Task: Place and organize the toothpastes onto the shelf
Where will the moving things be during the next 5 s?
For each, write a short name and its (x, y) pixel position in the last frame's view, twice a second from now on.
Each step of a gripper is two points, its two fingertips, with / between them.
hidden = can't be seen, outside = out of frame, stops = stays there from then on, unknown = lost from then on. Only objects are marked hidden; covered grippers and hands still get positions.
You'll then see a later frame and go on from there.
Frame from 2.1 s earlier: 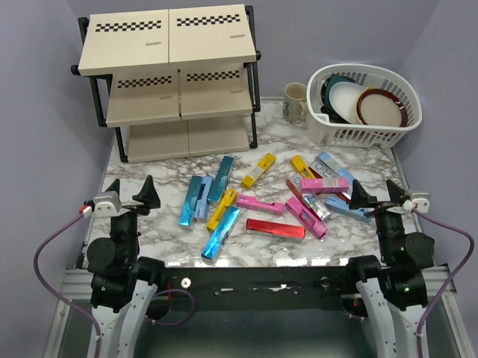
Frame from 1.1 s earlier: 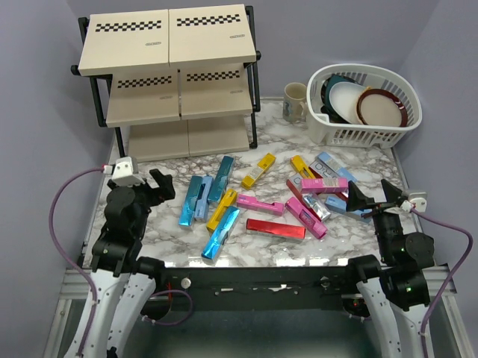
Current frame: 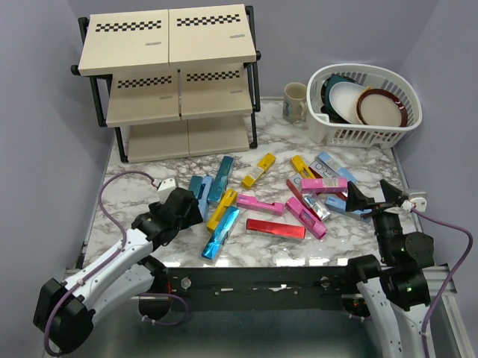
metallic blue toothpaste box: (191, 201) (190, 202) (190, 202) (190, 202) (190, 198) (179, 179) (165, 155) (161, 144) (155, 142) stops
robot's left gripper: (173, 221)/(197, 214) (188, 218)/(209, 215) (187, 221)/(207, 217) (189, 225)/(204, 221) (192, 221)/(202, 219) (183, 199)/(192, 195) (172, 176)/(178, 172) (167, 161)/(170, 156) (158, 160)/(160, 154) (158, 160)/(160, 151) (156, 165)/(158, 151)

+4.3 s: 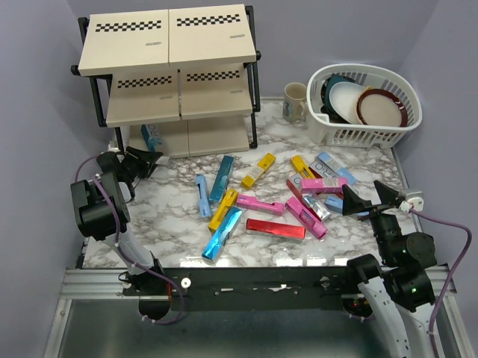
metallic blue toothpaste box: (154, 140) (153, 142) (151, 143) (151, 144) (150, 143) (149, 140) (147, 139) stops
robot's left gripper: (158, 159)/(160, 152) (156, 162)/(159, 151) (149, 168)/(154, 151) (139, 172)/(154, 156) (140, 171)/(159, 160) (145, 168)/(164, 160) (148, 163)/(158, 161) (138, 163)/(158, 159) (139, 163)/(160, 156) (142, 162)/(161, 155) (141, 156)/(160, 151)

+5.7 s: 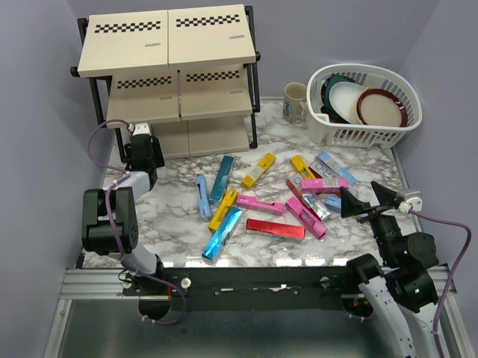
robot's left gripper: (139, 160)/(155, 156) (130, 164)/(148, 157) (124, 162)/(145, 152) (119, 190)/(133, 171) (121, 181)/(134, 162) (123, 176)/(135, 157) (133, 171)/(150, 153) (159, 189)/(181, 179) (199, 182)/(223, 182) (206, 179)/(226, 181) (209, 185)/(226, 187)

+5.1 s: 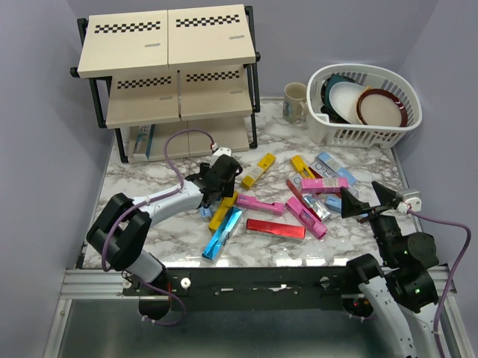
metallic blue toothpaste box: (222, 180) (222, 180) (221, 180) (221, 181) (202, 169) (186, 163) (180, 157) (180, 143) (179, 138) (182, 143) (183, 144)
robot's left gripper: (210, 186)/(227, 188) (211, 188)/(226, 190) (206, 194)/(221, 195) (210, 197)/(222, 199) (211, 185)/(221, 186) (184, 187)/(193, 183) (184, 173)/(189, 167) (182, 157)/(185, 150) (178, 152)/(182, 142) (173, 161)/(179, 146) (165, 163)/(177, 150)

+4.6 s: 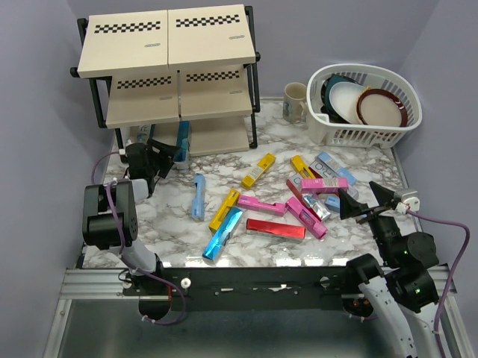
metallic blue toothpaste box: (183, 144) (183, 144) (183, 144) (183, 143) (176, 140) (170, 139) (166, 136) (162, 138) stops
robot's left gripper: (172, 161)/(178, 147) (165, 160)/(179, 148) (167, 163)/(185, 154) (175, 165)/(190, 160) (178, 164)/(186, 160) (172, 161)/(176, 154) (166, 156)/(169, 147) (163, 162)/(166, 148) (161, 165)/(165, 147) (152, 173)/(165, 157) (155, 170)/(168, 159)

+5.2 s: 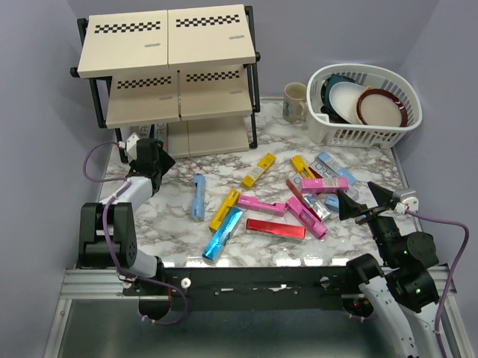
robot's left gripper: (157, 169)/(169, 158) (161, 160)/(170, 151) (160, 157)/(167, 149) (157, 161)/(167, 149) (149, 170)/(163, 154) (167, 190)/(186, 178) (192, 220)/(213, 215) (205, 241)/(229, 245) (201, 250)/(226, 254) (196, 261)/(221, 260) (207, 255)/(228, 252)

